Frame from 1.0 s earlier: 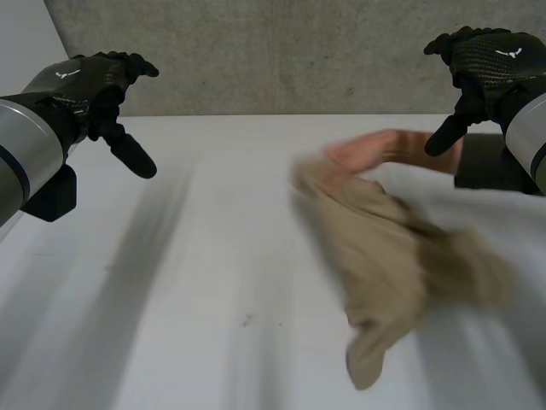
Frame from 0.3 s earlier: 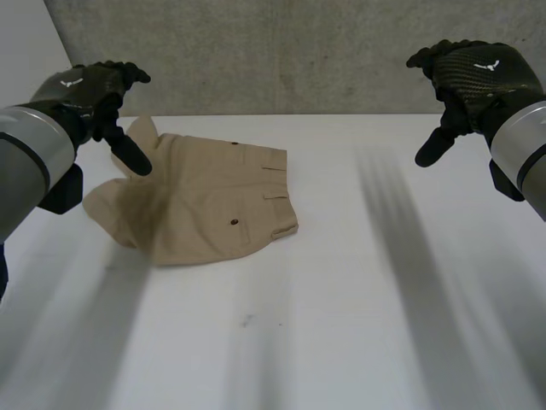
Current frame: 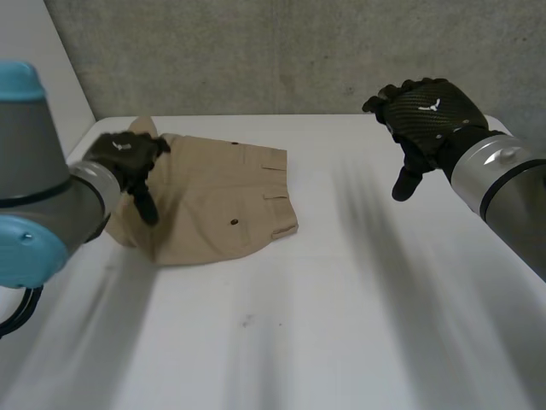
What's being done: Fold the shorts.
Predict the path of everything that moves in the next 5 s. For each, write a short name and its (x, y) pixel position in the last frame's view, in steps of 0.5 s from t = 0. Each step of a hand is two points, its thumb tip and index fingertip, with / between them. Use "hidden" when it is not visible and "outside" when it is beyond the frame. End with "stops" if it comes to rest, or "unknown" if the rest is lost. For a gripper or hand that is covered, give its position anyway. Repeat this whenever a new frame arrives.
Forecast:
khaki shorts: (196, 196) (198, 200) (191, 196) (189, 186) (208, 188) (234, 195) (261, 203) (276, 208) (276, 207) (276, 203) (280, 212)
left black-gloved robot hand: (153, 221)/(168, 149) (114, 214)/(122, 184) (129, 161)/(134, 137) (151, 101)/(157, 76) (154, 92)/(160, 66) (171, 109)/(174, 65) (188, 127)/(188, 63) (197, 186)/(201, 118) (195, 274)/(206, 223) (191, 286)/(200, 247) (182, 279)/(191, 244)
right black-gloved robot hand: (398, 196)/(364, 108) (396, 199)/(362, 114) (353, 243)/(324, 165) (275, 268)/(267, 199) (305, 220)/(302, 182) (331, 193)/(322, 143) (357, 166)/(341, 104) (380, 194)/(357, 134) (386, 262)/(360, 219) (378, 256)/(355, 224) (385, 256)/(365, 232)

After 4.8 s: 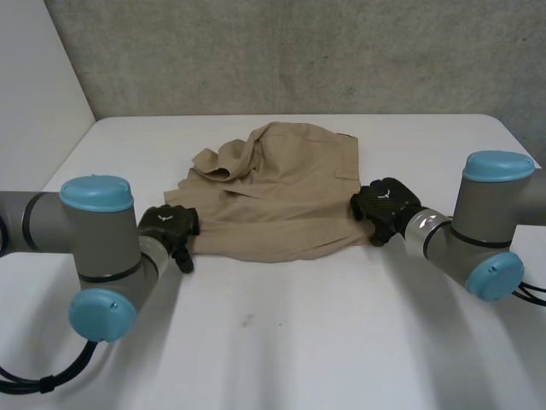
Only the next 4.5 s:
khaki shorts: (276, 199) (286, 230) (295, 262) (294, 289) (288, 285) (287, 281) (288, 279) (291, 278) (292, 274) (296, 249)
left black-gloved robot hand: (188, 269)/(195, 232) (173, 295)/(185, 261) (157, 321)/(174, 290) (201, 306)/(227, 243) (243, 225)/(262, 155) (241, 217)/(255, 155) (223, 249)/(240, 187) (192, 383)/(216, 308) (186, 361)/(200, 323) (175, 268)/(187, 238)
right black-gloved robot hand: (375, 242)/(357, 217) (401, 277)/(377, 254) (426, 313)/(396, 292) (444, 336)/(411, 309) (442, 330)/(409, 302) (438, 327)/(406, 297) (435, 319)/(407, 289) (417, 300)/(392, 271) (416, 287)/(394, 260) (437, 258)/(416, 232)

